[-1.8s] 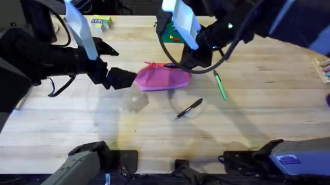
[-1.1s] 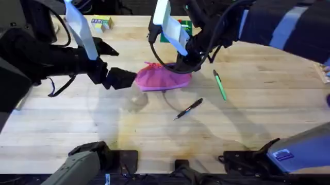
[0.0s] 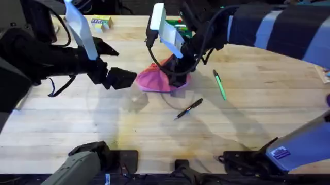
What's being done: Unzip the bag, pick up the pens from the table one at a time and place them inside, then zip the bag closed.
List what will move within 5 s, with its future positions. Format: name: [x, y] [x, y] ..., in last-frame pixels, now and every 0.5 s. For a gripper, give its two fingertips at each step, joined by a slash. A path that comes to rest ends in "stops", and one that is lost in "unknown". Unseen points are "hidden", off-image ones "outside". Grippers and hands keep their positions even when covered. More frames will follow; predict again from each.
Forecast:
robot's right gripper: [168, 80]/[172, 59] [168, 80]/[172, 59] [167, 65]/[175, 41] [181, 57]/[198, 40] [196, 60]/[215, 44] [201, 59]/[221, 43] [217, 67]/[240, 49] [218, 63]/[244, 51] [227, 61]/[255, 54] [226, 61]/[255, 54] [225, 65]/[253, 58]

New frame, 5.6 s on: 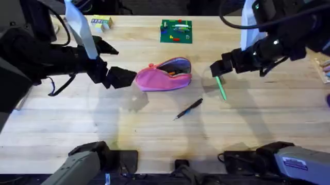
green pen: [220, 85] [220, 85] [220, 85] [220, 85] [219, 85] [214, 79] [209, 70] [203, 62] hidden hidden hidden
robot's right gripper: [218, 73]/[243, 68] [213, 80]/[236, 76] [209, 84]/[231, 81] [208, 86]/[227, 83] [218, 83]/[218, 83] [219, 80]/[219, 80] [217, 63]/[217, 63] [205, 64]/[205, 64] [197, 63]/[197, 63] [188, 65]/[188, 65] [182, 69]/[182, 69]

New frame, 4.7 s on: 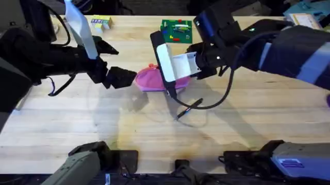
robot's right gripper: [187, 67]/[187, 67] [177, 70]/[177, 70] [170, 72]/[170, 72] [174, 71]/[174, 71] [169, 74]/[169, 72] [169, 85]/[164, 61] [167, 80]/[168, 55] [173, 66]/[190, 42] [185, 78]/[210, 69] [187, 77]/[214, 80] [185, 78]/[211, 83]

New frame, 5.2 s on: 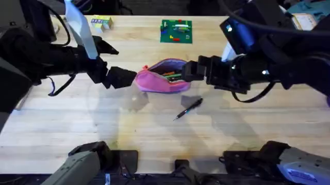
black pen with blue accent: [189, 109] [189, 109] [189, 109] [189, 109] [189, 109] [189, 109] [189, 109] [189, 109] [188, 109] [188, 110] [196, 108]
robot's right gripper: [189, 78]/[215, 85] [218, 79]/[248, 90] [207, 88]/[234, 100] [198, 93]/[223, 108] [189, 93]/[214, 106] [185, 96]/[208, 108] [182, 99]/[205, 109] [180, 100]/[202, 110] [180, 101]/[200, 110] [191, 105]/[192, 105] [198, 108]/[198, 108]

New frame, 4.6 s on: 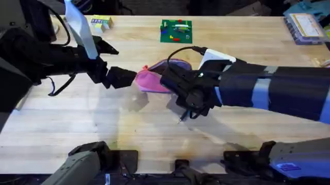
black pen with blue accent: [188, 110] [198, 107] [208, 97] [214, 89] hidden hidden hidden hidden hidden hidden hidden
robot's right gripper: [192, 105]/[192, 105] [201, 108]/[201, 108] [211, 93]/[211, 93] [218, 69]/[218, 69] [205, 55]/[205, 55] [189, 64]/[189, 64] [178, 70]/[178, 70] [170, 71]/[170, 71] [163, 74]/[163, 74] [164, 83]/[158, 59] [163, 81]/[162, 56]

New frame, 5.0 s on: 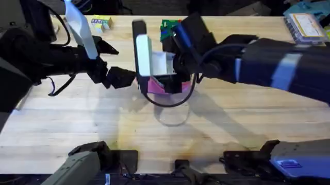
robot's left gripper: [119, 52]/[136, 70] [119, 52]/[136, 70] [119, 52]/[136, 70] [118, 51]/[136, 69] [104, 53]/[122, 72] [97, 56]/[113, 76] [104, 58]/[116, 78] [108, 62]/[118, 81] stops
robot's right gripper: [163, 81]/[162, 56] [162, 76]/[169, 48] [166, 75]/[183, 51] [168, 75]/[189, 56] [168, 75]/[189, 57] [169, 73]/[191, 56] [167, 68]/[191, 52] [155, 65]/[180, 51] [138, 70]/[163, 58] [124, 69]/[148, 57] [128, 72]/[149, 59]

